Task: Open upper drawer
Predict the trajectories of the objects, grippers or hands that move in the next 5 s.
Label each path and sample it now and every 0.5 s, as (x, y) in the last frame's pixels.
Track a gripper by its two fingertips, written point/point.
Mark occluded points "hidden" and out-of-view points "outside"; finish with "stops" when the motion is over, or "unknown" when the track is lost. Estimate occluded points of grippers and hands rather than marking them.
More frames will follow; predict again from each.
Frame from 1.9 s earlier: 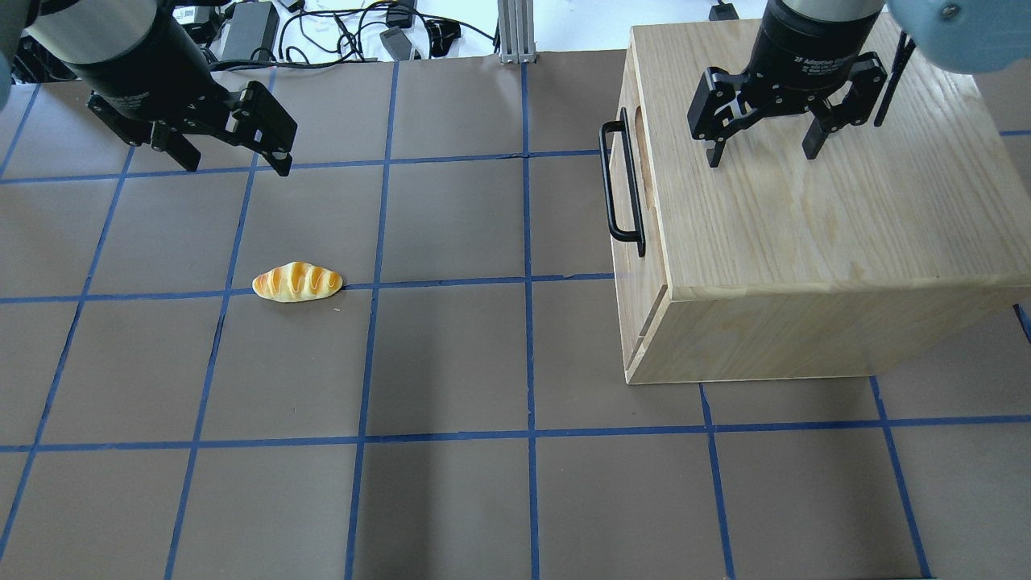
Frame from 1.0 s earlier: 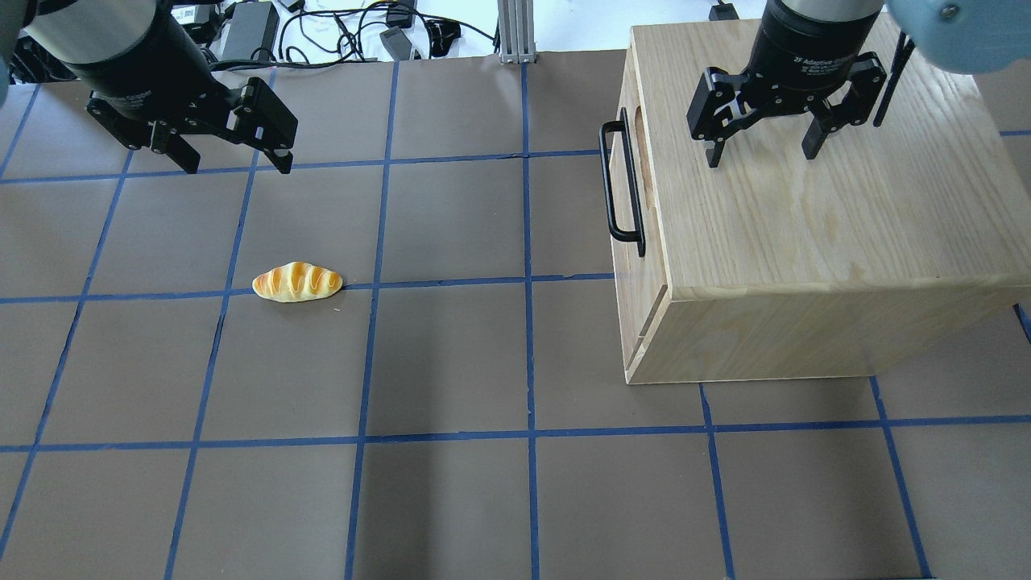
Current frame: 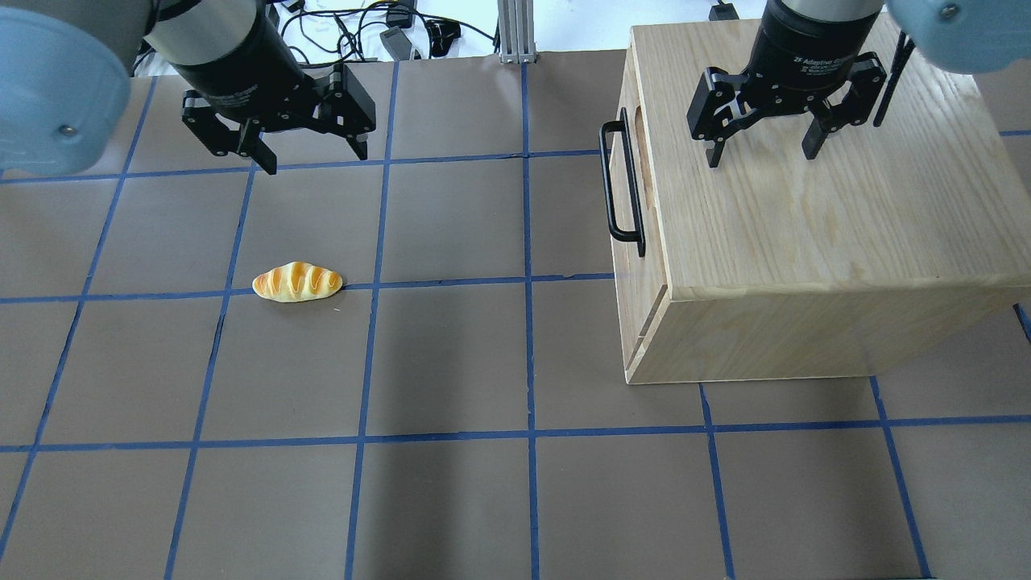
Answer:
robot's left gripper: (294, 168)/(376, 152) (373, 174)/(448, 145) (487, 186)/(547, 136) (541, 203)/(597, 151) (557, 213)/(612, 163) (559, 219)/(614, 171) (558, 220)/(615, 175) (551, 214)/(614, 178) (539, 206)/(604, 175) (547, 204)/(612, 169) (551, 210)/(613, 175)

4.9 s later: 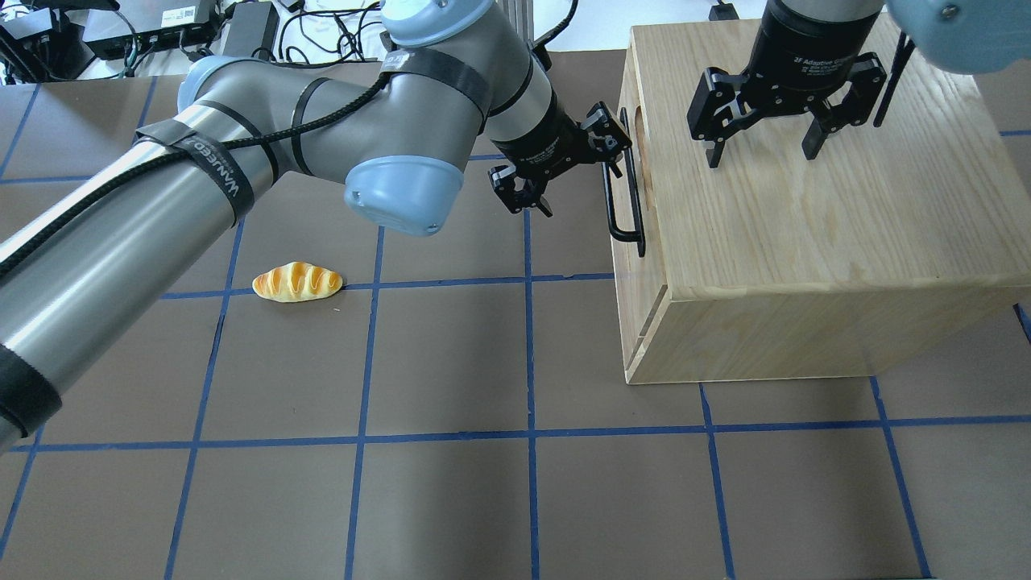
wooden drawer with black handle: (644, 197) (644, 197) (639, 197) (633, 197) (624, 195) (613, 195) (601, 195) (597, 195) (591, 195) (586, 195) (580, 195)
robot's left gripper: (551, 209)/(614, 173) (550, 213)/(613, 180) (541, 208)/(607, 184) (532, 203)/(599, 188) (503, 193)/(570, 180) (487, 189)/(552, 176) (463, 181)/(527, 167) (457, 191)/(521, 176) (450, 194)/(513, 183) (438, 193)/(501, 182) (427, 188)/(490, 179)

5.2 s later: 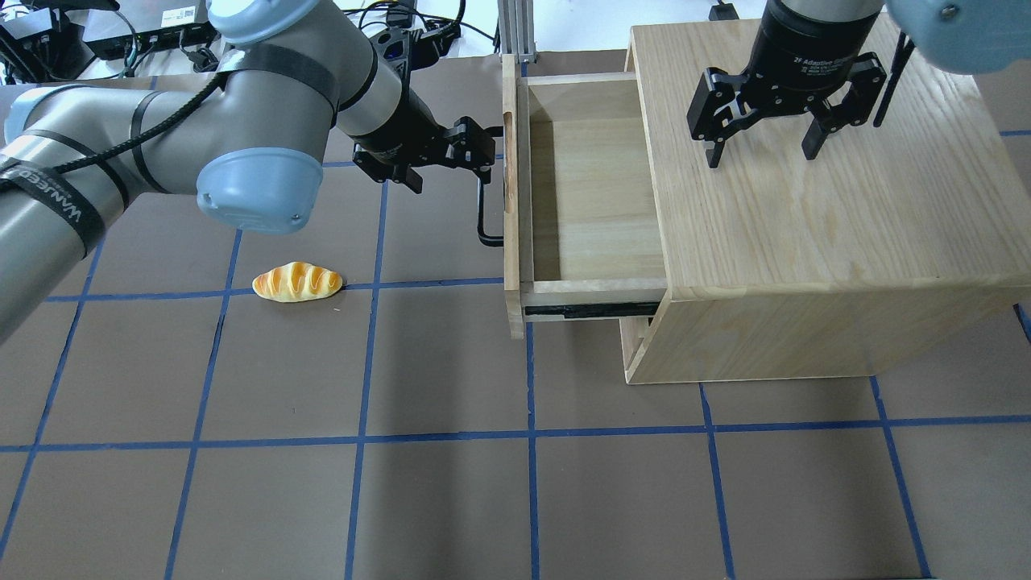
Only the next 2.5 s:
robot's left gripper: (424, 187)/(486, 177) (414, 191)/(476, 181) (405, 188)/(467, 179) (375, 191)/(441, 180) (269, 178)/(347, 173) (217, 168)/(300, 167)

